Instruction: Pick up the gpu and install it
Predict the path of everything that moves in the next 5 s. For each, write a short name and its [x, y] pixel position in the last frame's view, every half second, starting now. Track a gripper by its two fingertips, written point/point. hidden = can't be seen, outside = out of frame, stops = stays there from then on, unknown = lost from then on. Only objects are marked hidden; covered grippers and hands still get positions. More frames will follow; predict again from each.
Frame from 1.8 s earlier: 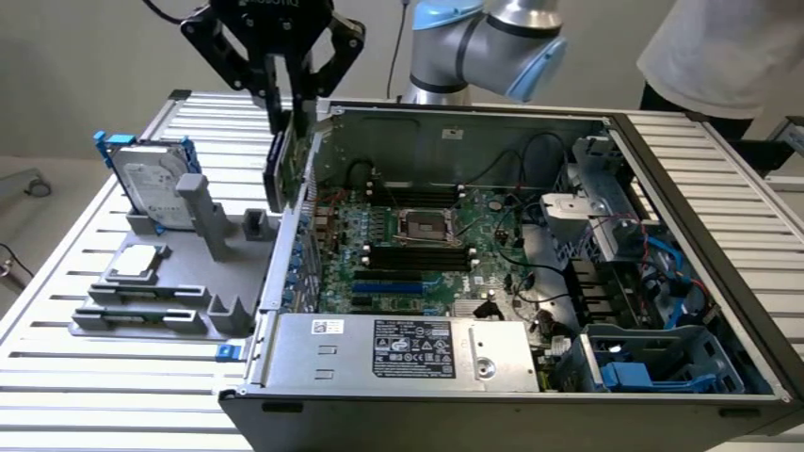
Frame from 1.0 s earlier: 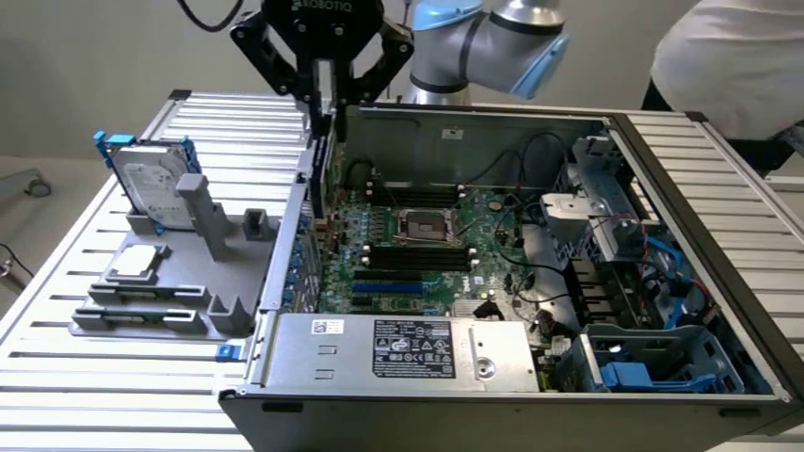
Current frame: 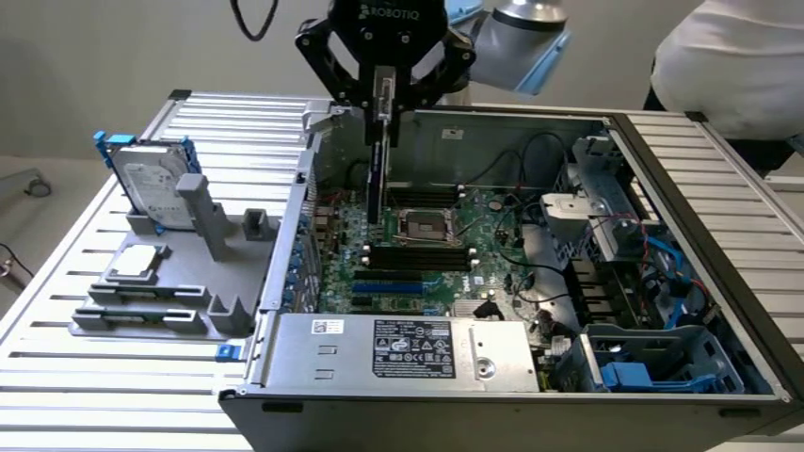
graphics card: [378, 169] [404, 173] [429, 175] [447, 177] stops
gripper: [387, 139]/[369, 138] [411, 146]/[394, 145] [434, 151]/[417, 150] [455, 155]/[438, 154] stops

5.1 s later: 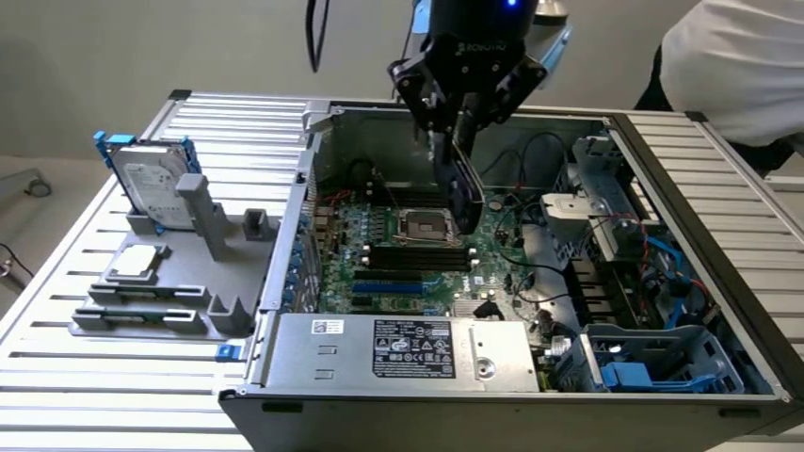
gripper: [457, 155]/[441, 157] [456, 155]/[441, 158] [455, 156]/[441, 160] [454, 156]/[441, 161] [454, 157]/[442, 163] [453, 159]/[442, 165] [452, 161]/[442, 168] [451, 163]/[442, 171] [449, 166]/[442, 174] [448, 169]/[442, 178] [447, 173]/[442, 182]

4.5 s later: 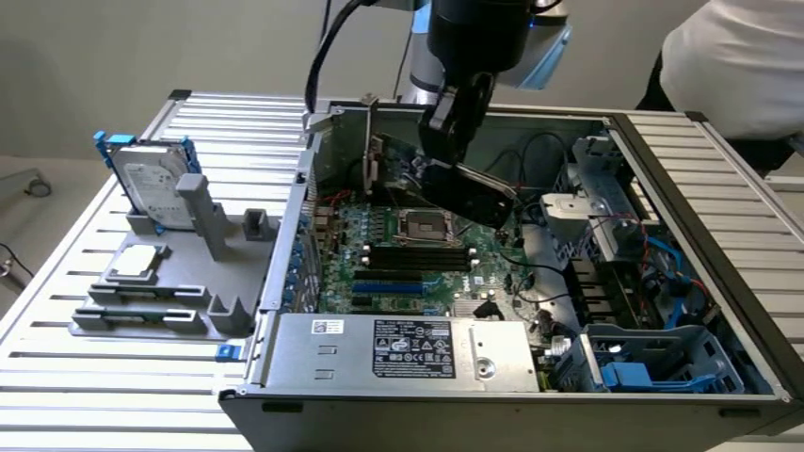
graphics card: [441, 180] [440, 184] [439, 189] [438, 194] [437, 199] [436, 203] [432, 208] [416, 211] [407, 218] [401, 224] [398, 228]
gripper: [448, 169]/[442, 178] [447, 173]/[442, 182] [446, 177]/[443, 187] [445, 182]/[443, 192] [443, 187]/[443, 197] [442, 191]/[443, 201] [438, 196]/[440, 206] [423, 199]/[425, 210] [412, 204]/[413, 215] [408, 210]/[409, 221] [406, 214]/[407, 225]

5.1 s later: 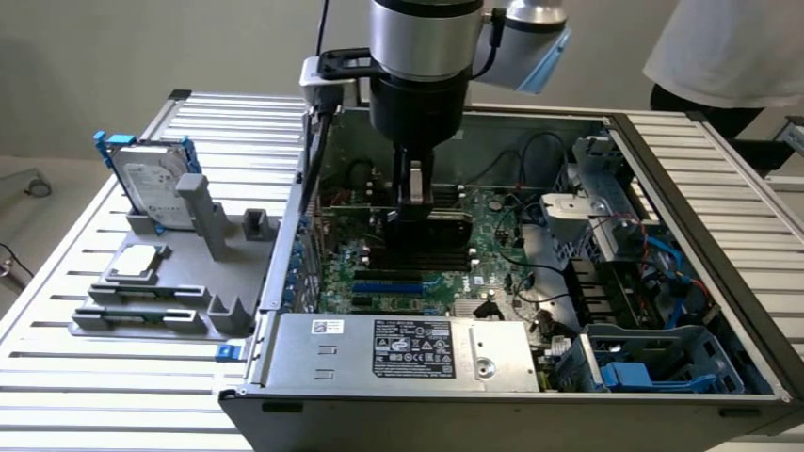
graphics card: [397, 229] [395, 233] [393, 238] [391, 243] [389, 248] [386, 250] [384, 252] [383, 253] stops
gripper: [405, 215]/[406, 226] [403, 222]/[404, 234] [403, 227]/[404, 238] [401, 230]/[402, 242] [398, 235]/[399, 246] [396, 238]/[396, 249] [395, 240]/[395, 251] [393, 242]/[393, 253] stops

